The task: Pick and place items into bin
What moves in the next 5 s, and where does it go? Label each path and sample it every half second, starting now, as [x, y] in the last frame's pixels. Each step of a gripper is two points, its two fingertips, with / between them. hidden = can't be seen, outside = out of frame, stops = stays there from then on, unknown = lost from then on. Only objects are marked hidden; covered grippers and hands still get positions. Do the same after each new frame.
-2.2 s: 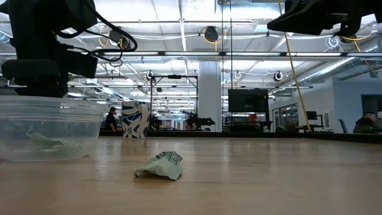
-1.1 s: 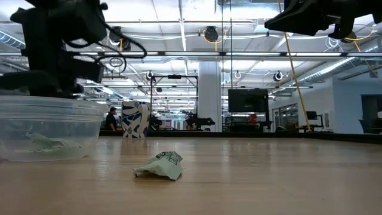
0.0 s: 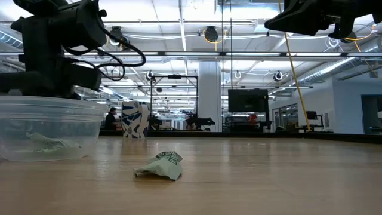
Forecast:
long printed paper wrapper: [62, 143] [85, 96] [83, 107] [80, 117] [78, 124] stops
robot's left gripper: [55, 142]/[55, 142] [84, 99]/[83, 99] [78, 62]/[78, 61] [71, 113]/[66, 107] [90, 85]/[87, 75] [135, 73]/[132, 69] [140, 77]/[139, 73] [134, 74]/[133, 69] stops
robot's right gripper: [271, 27]/[269, 26] [271, 27]/[269, 26] [271, 27]/[269, 26] [271, 28]/[269, 28] [271, 29]/[264, 30] [377, 37]/[344, 58] outside outside outside outside outside

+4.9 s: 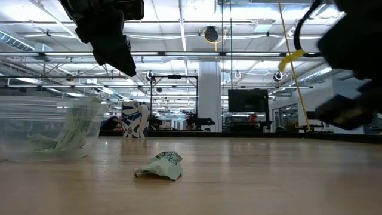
robot's left gripper: [135, 74]/[134, 69] [135, 74]/[134, 69] [137, 74]/[136, 69] [137, 74]/[136, 69] [137, 74]/[136, 69] [96, 68]/[90, 59] outside outside outside outside outside
robot's right gripper: outside [362, 66]/[362, 66] outside outside outside outside/[307, 9] [307, 32]/[299, 40] [302, 28]/[294, 36] stops

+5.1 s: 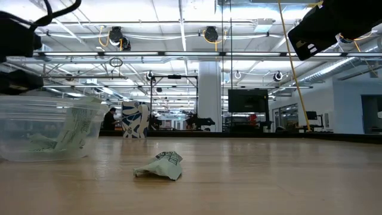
small crumpled paper scrap: hidden hidden hidden hidden hidden hidden hidden hidden [71, 102] [48, 142] [48, 142]
robot's left gripper: outside outside outside outside outside outside outside [71, 47]/[70, 47] [78, 89]/[76, 87] [86, 83]/[83, 80] [89, 82]/[86, 79]
robot's right gripper: [302, 29]/[294, 36] [302, 29]/[294, 37] [302, 30]/[294, 37] [302, 30]/[294, 37] [302, 30]/[294, 37] [302, 30]/[294, 37] [302, 30]/[294, 37] [299, 32]/[292, 38] [297, 47]/[287, 53] [266, 33]/[240, 46] [179, 117]/[163, 120]

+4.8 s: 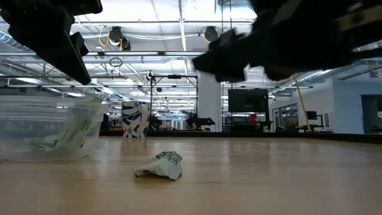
crumpled printed paper: [160, 166] [160, 166] [155, 167] [146, 168] [153, 151] [243, 80] hidden hidden hidden hidden hidden
robot's left gripper: [89, 82]/[85, 79] [88, 82]/[85, 79] [88, 83]/[85, 80] [88, 83]/[85, 80] [88, 83]/[84, 80] [85, 83]/[82, 80] [85, 83]/[82, 79] [85, 83]/[82, 79] [85, 83]/[82, 79] [89, 82]/[85, 79] [123, 5]/outside
robot's right gripper: [220, 64]/[193, 74] [173, 131]/[153, 133] [162, 154]/[144, 153] [163, 195]/[145, 187] [159, 159]/[150, 159] [241, 75]/[237, 77] [368, 55]/[368, 55] outside outside outside outside

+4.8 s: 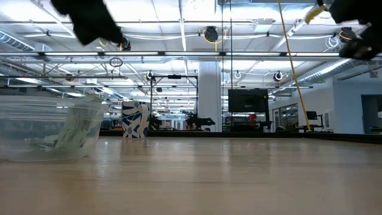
robot's left gripper: [122, 43]/[121, 38] outside [76, 5]/outside [91, 32]/[89, 27] [81, 12]/[79, 7] [64, 6]/[61, 0] [79, 24]/[76, 19] [89, 47]/[87, 42] [89, 47]/[87, 42] [89, 51]/[87, 46] [89, 51]/[87, 47]
robot's right gripper: outside outside outside outside outside outside outside [369, 6]/[355, 13] [355, 19]/[344, 25] [355, 41]/[344, 46] [355, 44]/[344, 49]

